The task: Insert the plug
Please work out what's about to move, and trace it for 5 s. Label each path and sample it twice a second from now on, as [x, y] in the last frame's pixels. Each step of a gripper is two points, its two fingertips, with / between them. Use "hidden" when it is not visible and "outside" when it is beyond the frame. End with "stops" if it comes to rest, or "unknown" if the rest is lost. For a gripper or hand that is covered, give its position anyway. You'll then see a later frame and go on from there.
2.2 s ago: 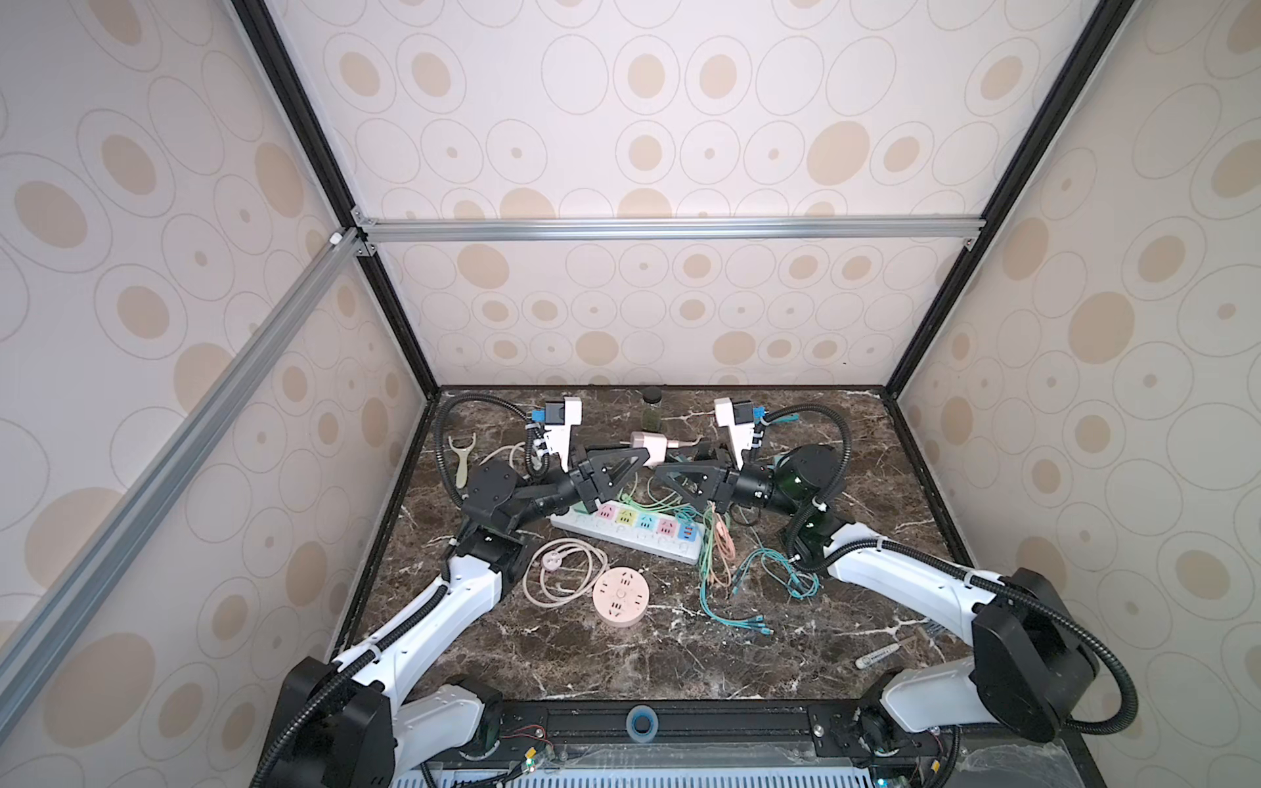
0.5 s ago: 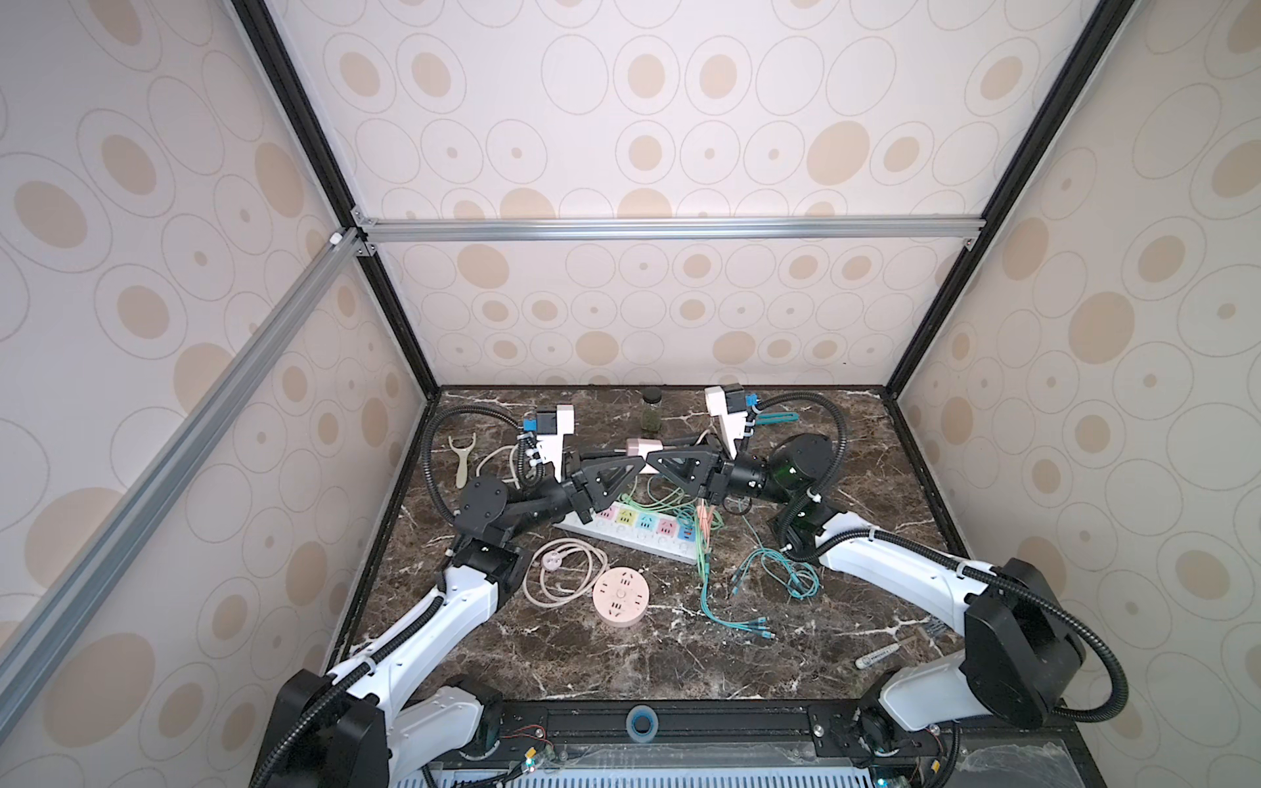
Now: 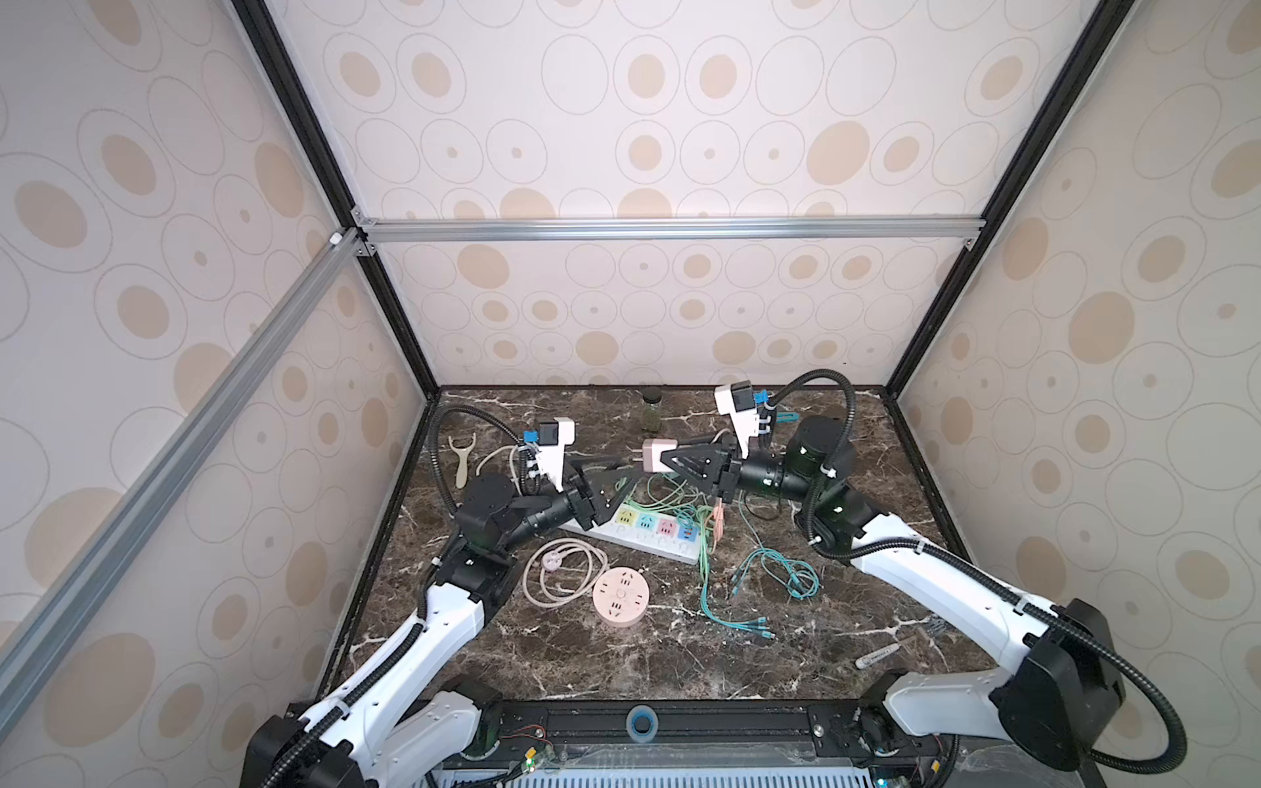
pink charger plug: [658, 455] [675, 422] [674, 394] [652, 443] [647, 477] [638, 495] [633, 500] [630, 501] [628, 504] stops
robot's left gripper: [623, 461]/[638, 473] [575, 484]/[601, 481] [542, 500]/[569, 491] [530, 515]/[557, 503] [537, 521]/[558, 510] [547, 516]/[565, 507] stops
robot's right gripper: [664, 455]/[666, 449] [687, 403]/[693, 396] [673, 392]/[680, 385] [650, 439]/[656, 432] [638, 482]/[642, 473] [630, 510]/[633, 500] [629, 508]/[632, 498] [625, 510]/[627, 500] stops

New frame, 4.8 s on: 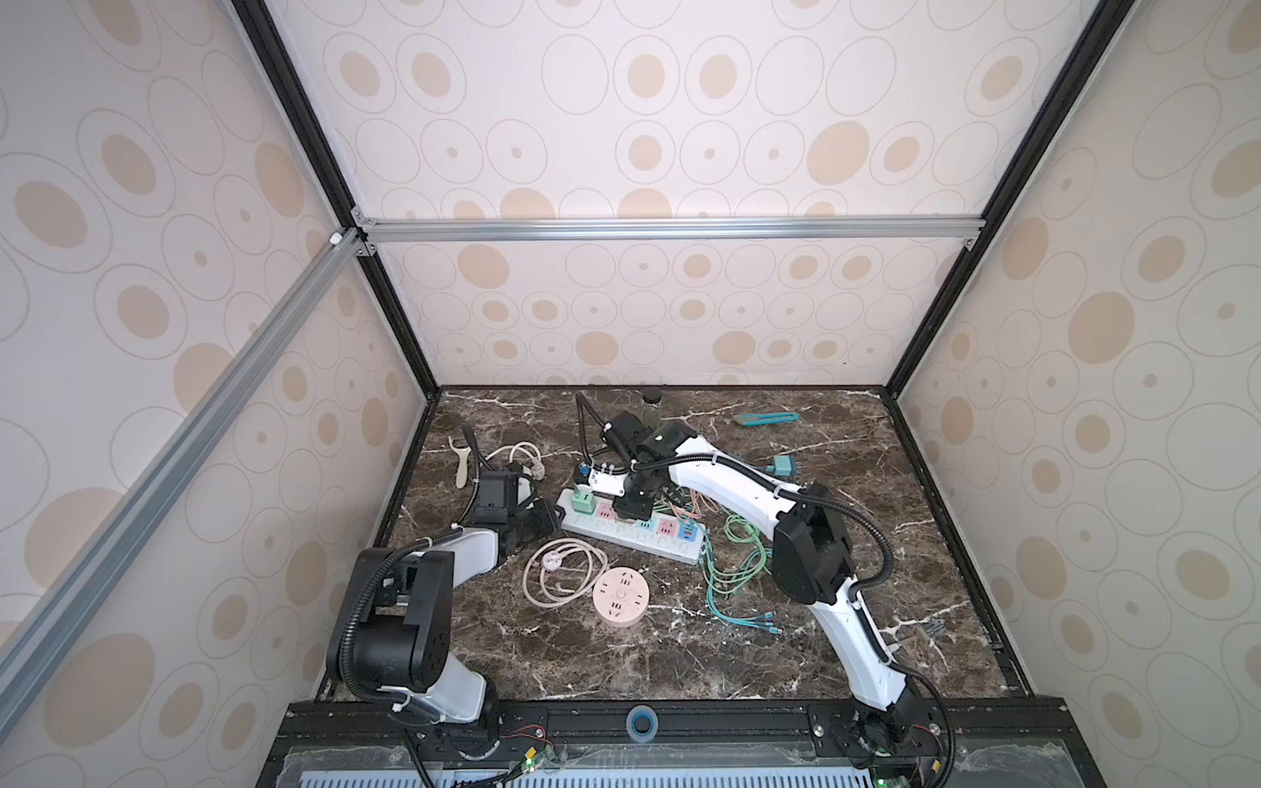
robot's left gripper: [551, 518]/[564, 511] [552, 517]/[564, 510] [550, 515]/[563, 509] [547, 511]/[560, 504] [541, 502]/[554, 496] [533, 504]/[547, 496] stops
robot's right gripper: [621, 515]/[623, 505] [621, 516]/[623, 506] [620, 517]/[622, 507] [620, 518]/[622, 508] [619, 518]/[621, 507] [619, 518]/[622, 507] [620, 518]/[624, 506] [626, 521]/[633, 503] [643, 541]/[652, 520] [634, 556]/[641, 536] [692, 473]/[712, 461]

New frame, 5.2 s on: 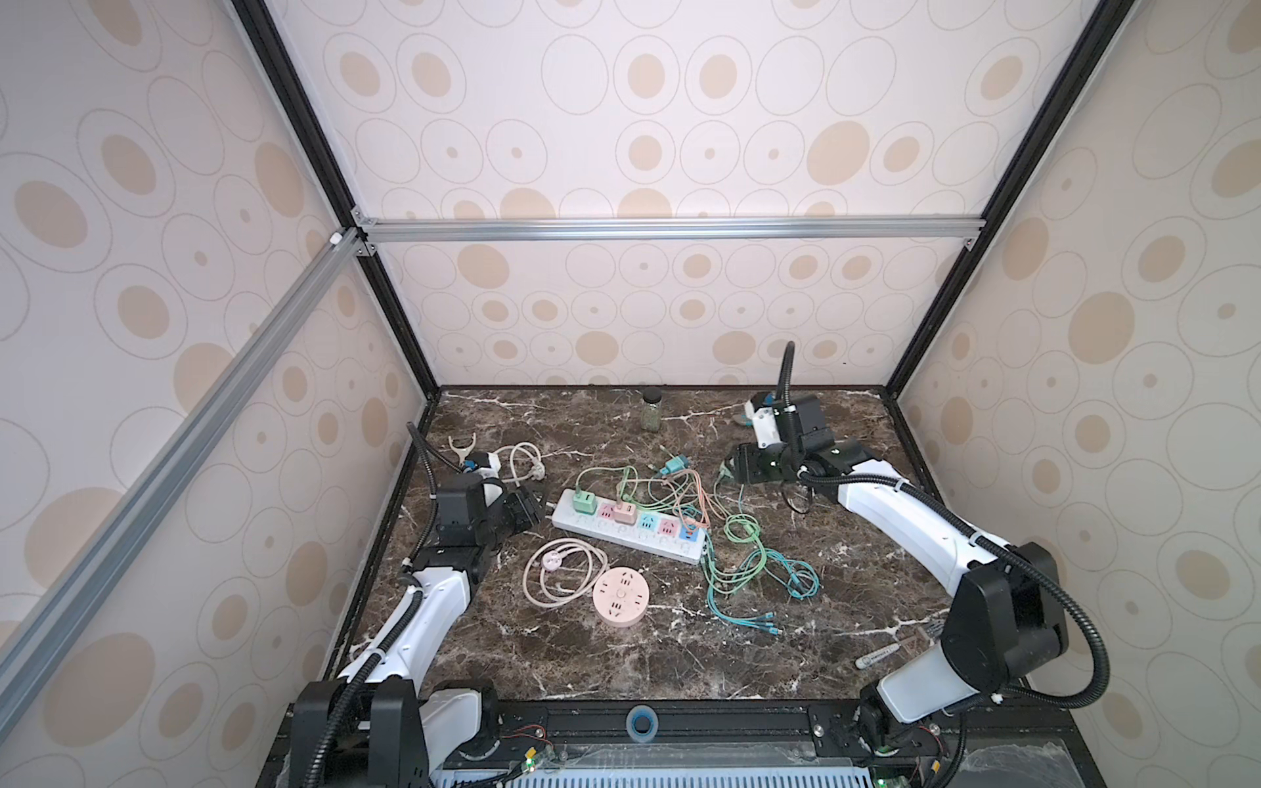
robot's right gripper: [725, 461]/[751, 457] [764, 470]/[790, 480] [763, 469]/[786, 483] [761, 459]/[783, 475] [765, 453]/[787, 470] [769, 449]/[789, 463] [773, 450]/[787, 460] [770, 460]/[785, 464] [764, 482]/[784, 485] [761, 483]/[786, 486] [760, 472]/[786, 479]

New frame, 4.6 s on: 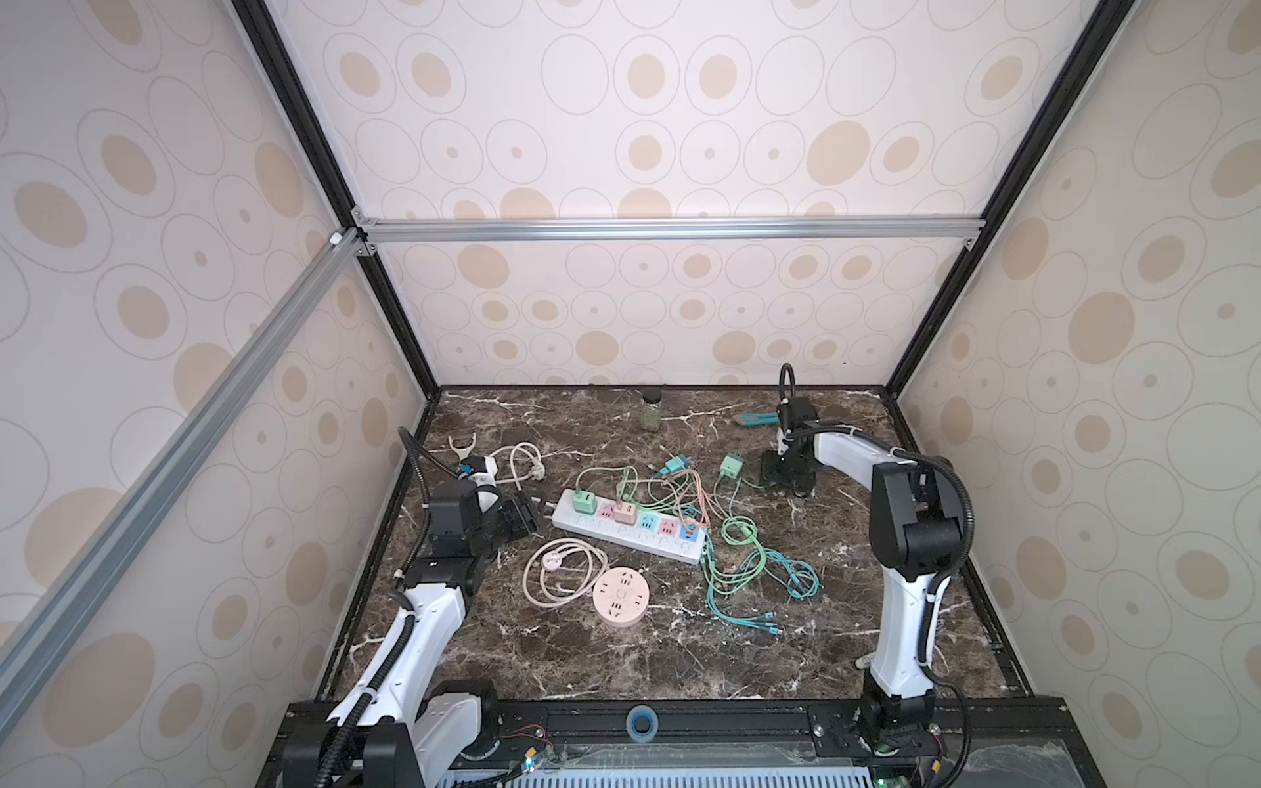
teal charger plug: hidden hidden hidden hidden [772, 459] [755, 437] [721, 435] [688, 461] [672, 477] stops
robot's left gripper: [520, 505]/[544, 494] [520, 505]/[544, 494] [520, 505]/[544, 494] [520, 505]/[544, 494] [523, 505]/[546, 494] [548, 494]/[570, 489] [605, 478]/[625, 480] [640, 475]/[654, 478] [645, 476]/[658, 479] stops
robot's right gripper: [760, 481]/[786, 486] [762, 471]/[788, 479] [763, 460]/[787, 470] [767, 458]/[787, 466] [767, 461]/[783, 465] [748, 447]/[764, 446] [716, 447]/[729, 437] [687, 477]/[698, 459] [669, 491]/[678, 470] stops

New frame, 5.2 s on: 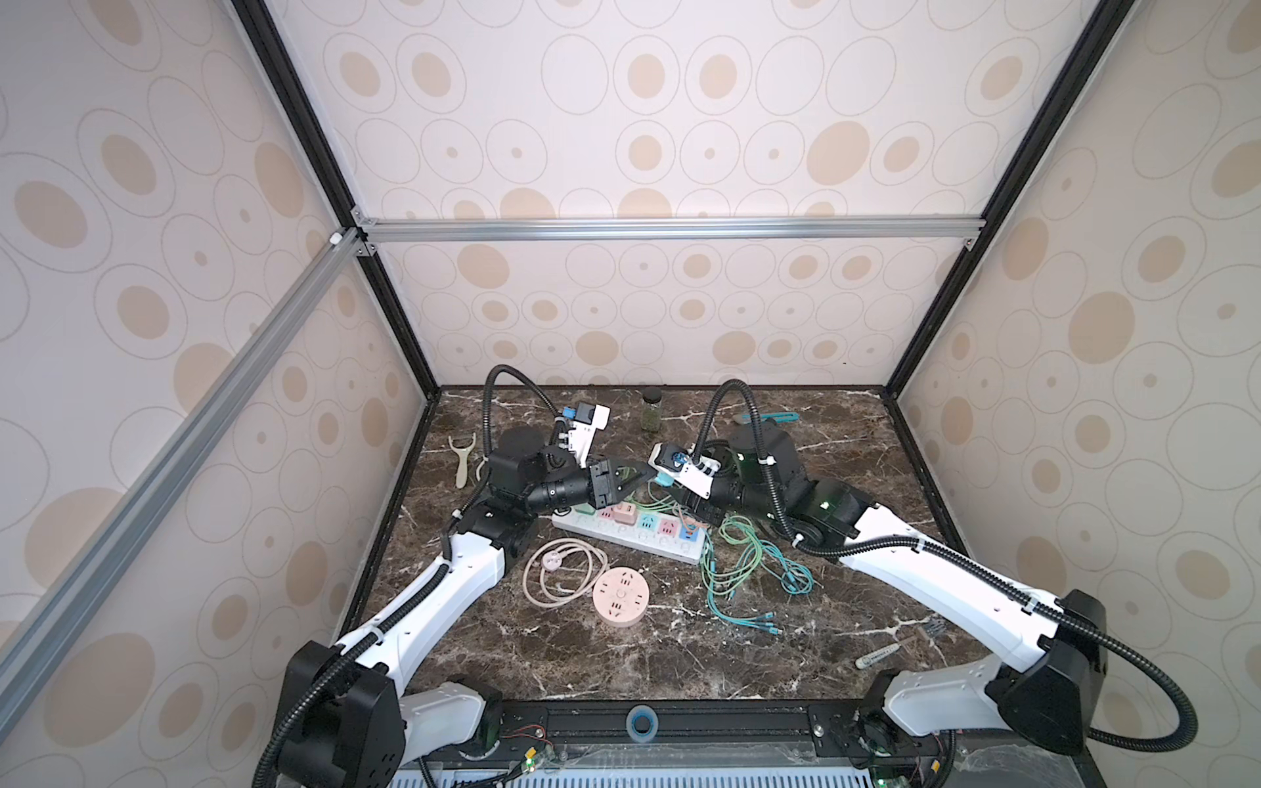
teal charger plug: [664, 477] [664, 461] [659, 448] [655, 441] [651, 437] [650, 435] [650, 435] [649, 436] [651, 440] [681, 423] [709, 401]
robot's left gripper: [650, 471]/[655, 472] [649, 462]/[653, 463] [644, 447]/[648, 449] [636, 442]/[640, 446] [633, 440]/[636, 444] [633, 441]/[636, 445] [633, 446]/[636, 450] [634, 448]/[636, 452] [632, 448]/[635, 451] [622, 455]/[636, 461] [589, 474]/[613, 473]
robot's right gripper: [663, 486]/[672, 463] [691, 488]/[717, 451] [662, 509]/[673, 488] [653, 482]/[656, 463] [652, 472]/[653, 455] [651, 464]/[653, 447] [652, 449]/[654, 438] [649, 441]/[650, 433] [650, 439]/[651, 434] [688, 433]/[692, 428] [726, 373]/[733, 369]

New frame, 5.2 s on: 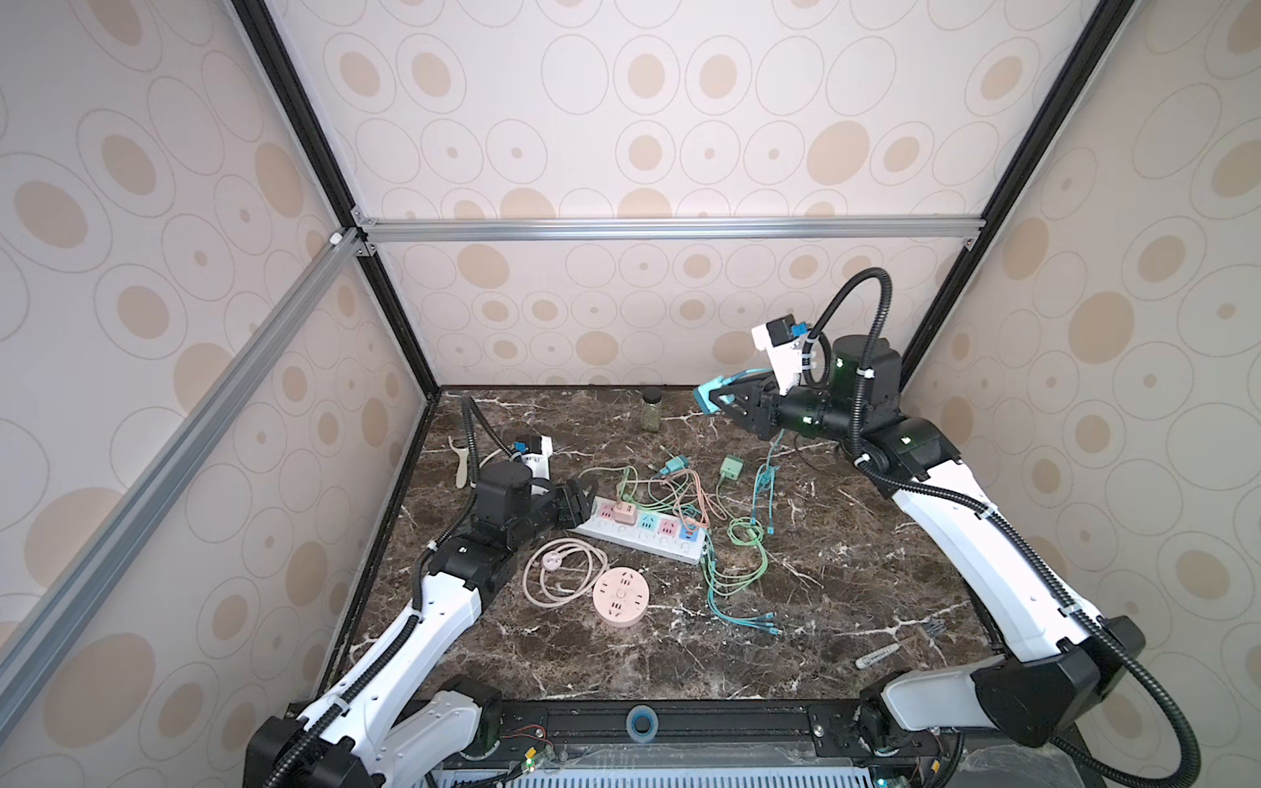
teal charger plug: [711, 396] [703, 431] [694, 458] [685, 484] [674, 506] stops
robot's left gripper: [569, 487]/[595, 482] [538, 509]/[564, 500] [526, 517]/[552, 506] [525, 518]/[547, 505] [532, 522]/[551, 509] [539, 519]/[556, 509] stops
robot's right gripper: [712, 392]/[720, 388] [700, 430]/[707, 426] [694, 459]/[700, 454] [686, 488]/[691, 481] [667, 516]/[672, 507] stops

